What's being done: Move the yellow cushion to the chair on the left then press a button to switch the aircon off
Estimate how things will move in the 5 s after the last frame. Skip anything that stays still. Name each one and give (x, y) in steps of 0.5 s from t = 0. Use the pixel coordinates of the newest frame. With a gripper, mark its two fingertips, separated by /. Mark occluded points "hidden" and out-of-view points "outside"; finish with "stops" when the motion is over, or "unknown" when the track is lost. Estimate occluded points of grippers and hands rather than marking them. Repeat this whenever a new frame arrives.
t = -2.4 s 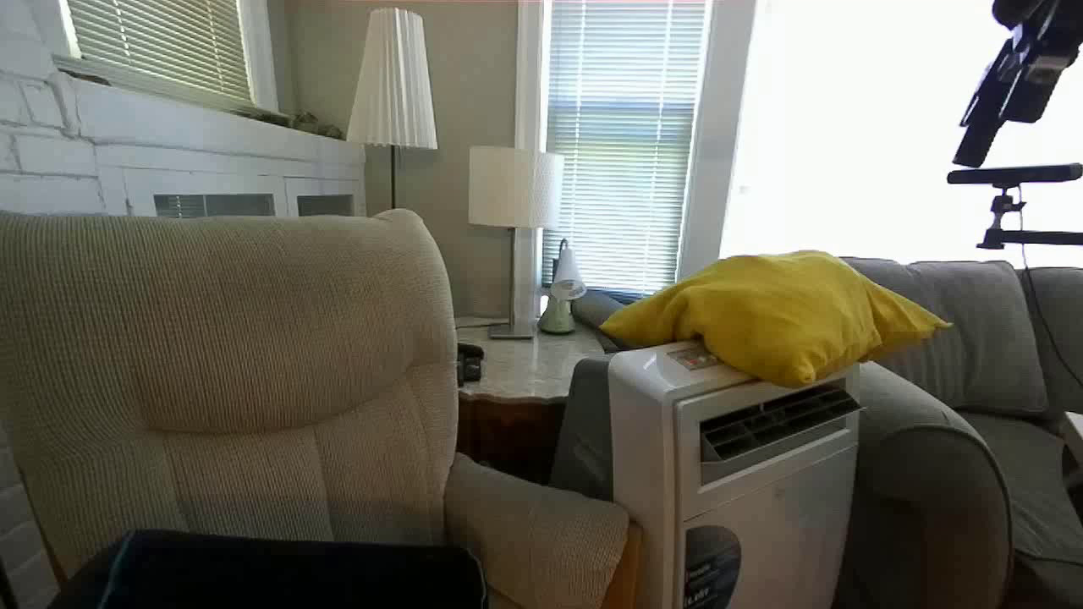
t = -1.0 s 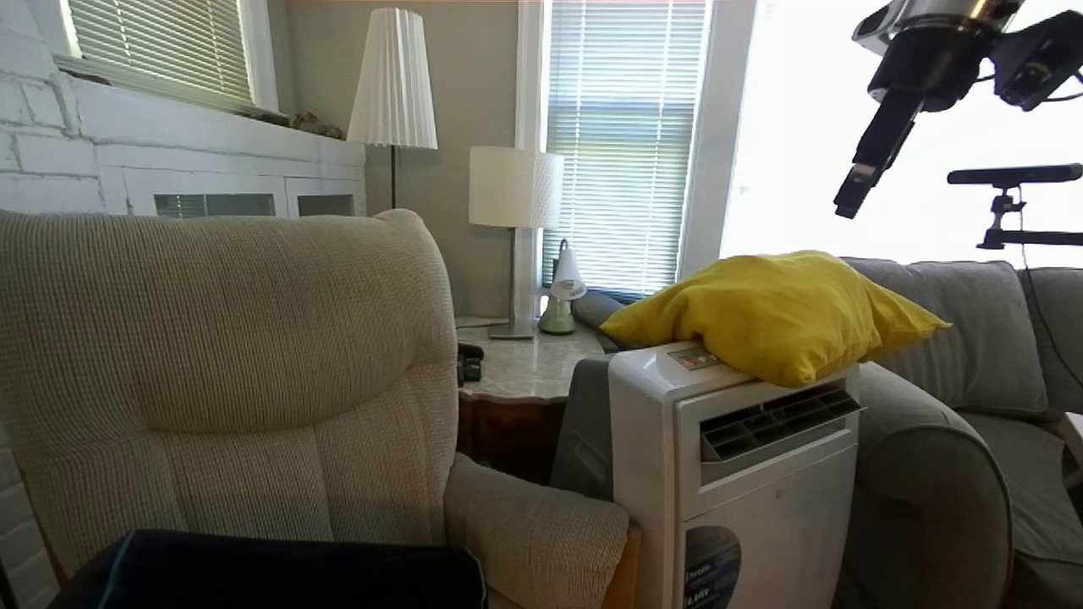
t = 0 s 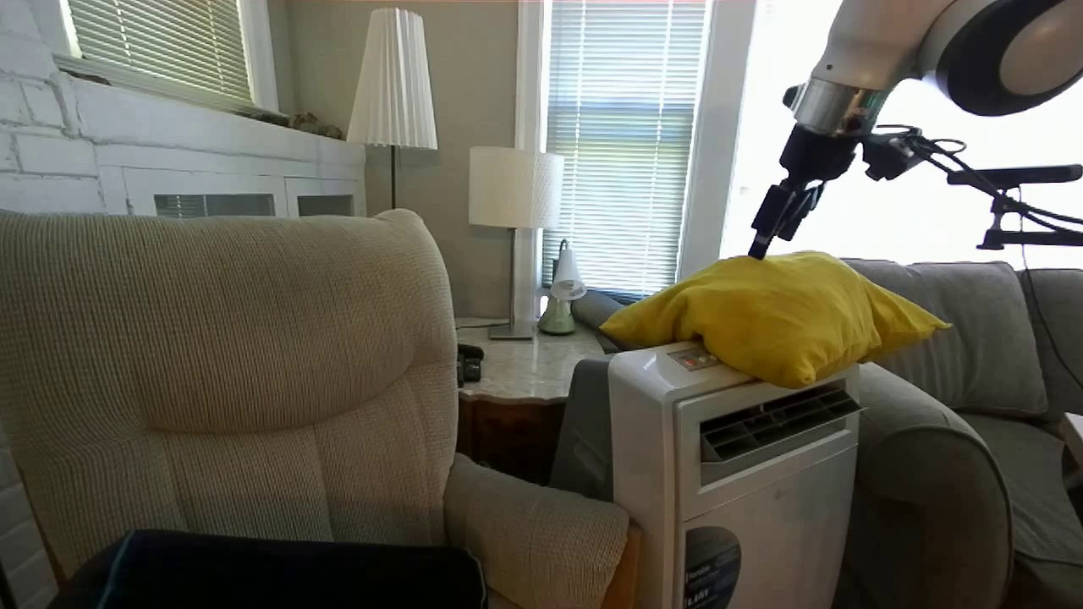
yellow cushion: (778, 316) (778, 316) (778, 318) (777, 318) (773, 316) (762, 310) (680, 284) (606, 268) (576, 309) (523, 348) (450, 464)
gripper: (781, 240)/(755, 256) (771, 258)/(743, 278) (764, 278)/(739, 302) (756, 292)/(740, 308) (742, 296)/(740, 298) (725, 274)/(724, 274) (682, 213)/(681, 213) (646, 169)/(645, 169) (619, 173)/(618, 173) (561, 206)/(561, 205) (466, 313)/(465, 314)

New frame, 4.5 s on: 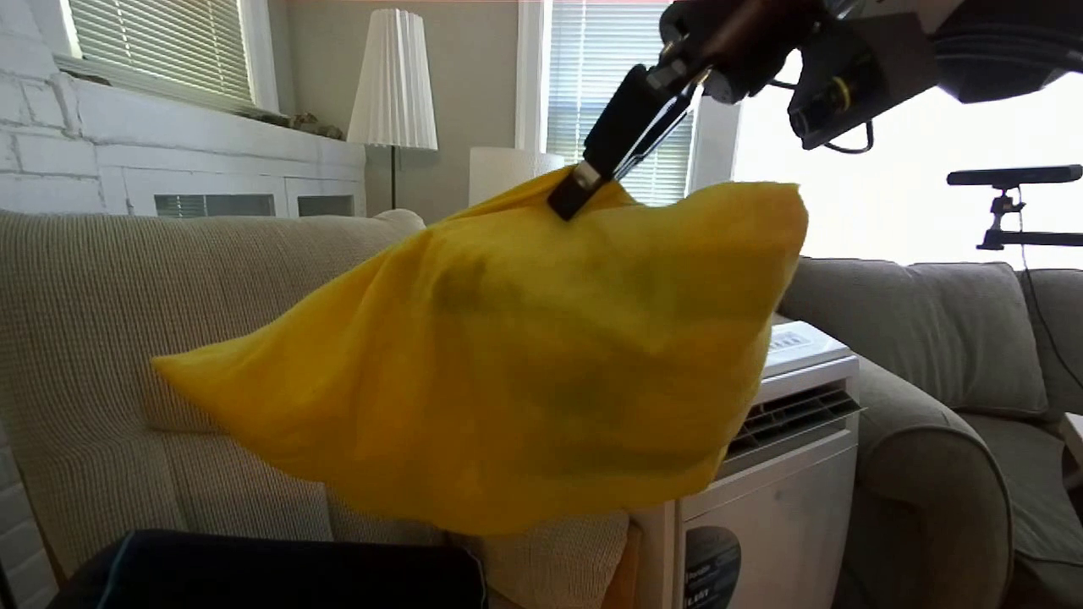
yellow cushion: (516, 350) (445, 472) (419, 568) (440, 599) stops
gripper: (556, 209)/(555, 209) (460, 325)/(459, 325) (417, 436)/(415, 438) (434, 419)/(400, 447) (460, 368)/(401, 399) (505, 289)/(453, 293) (571, 208)/(527, 204) (640, 206)/(598, 213) (677, 228)/(635, 239) (698, 247)/(655, 258) (698, 248)/(654, 259)

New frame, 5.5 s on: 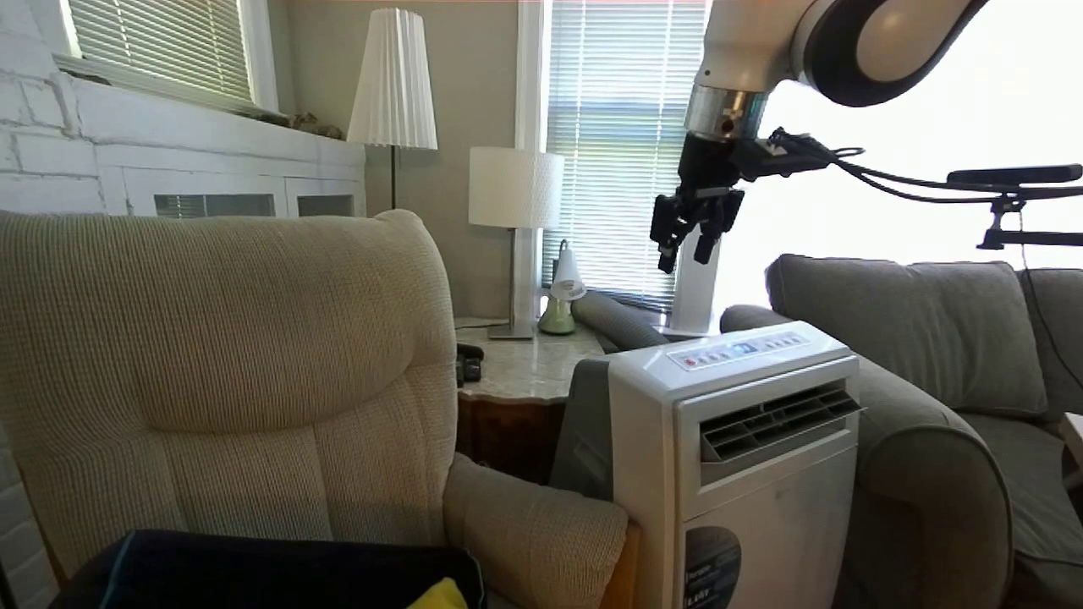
gripper: (698, 261)/(664, 270) (700, 283)/(689, 286) (708, 301)/(708, 301) (714, 318)/(714, 319) (705, 333)/(705, 333) (705, 341)/(705, 341) (702, 350)/(701, 350) (700, 353)/(699, 353) (697, 357)/(696, 357) (691, 360)/(690, 360) (690, 363)/(690, 363)

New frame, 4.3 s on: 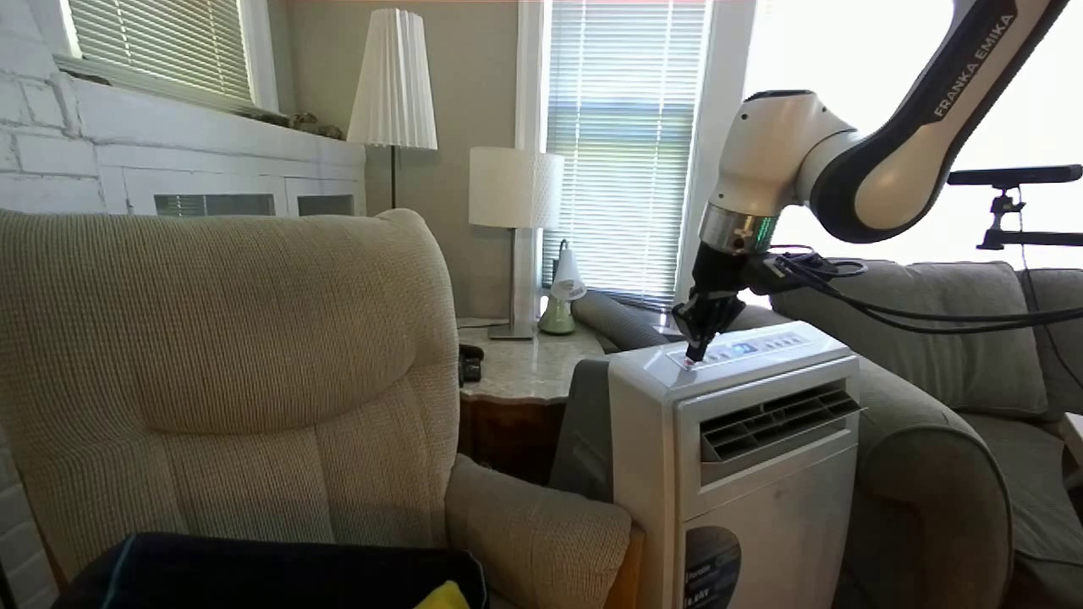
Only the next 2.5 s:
gripper: (693, 359)/(692, 359) (690, 363)/(690, 363) (690, 363)/(690, 363) (685, 356)/(685, 356) (692, 308)/(676, 311) (743, 250)/(705, 261)

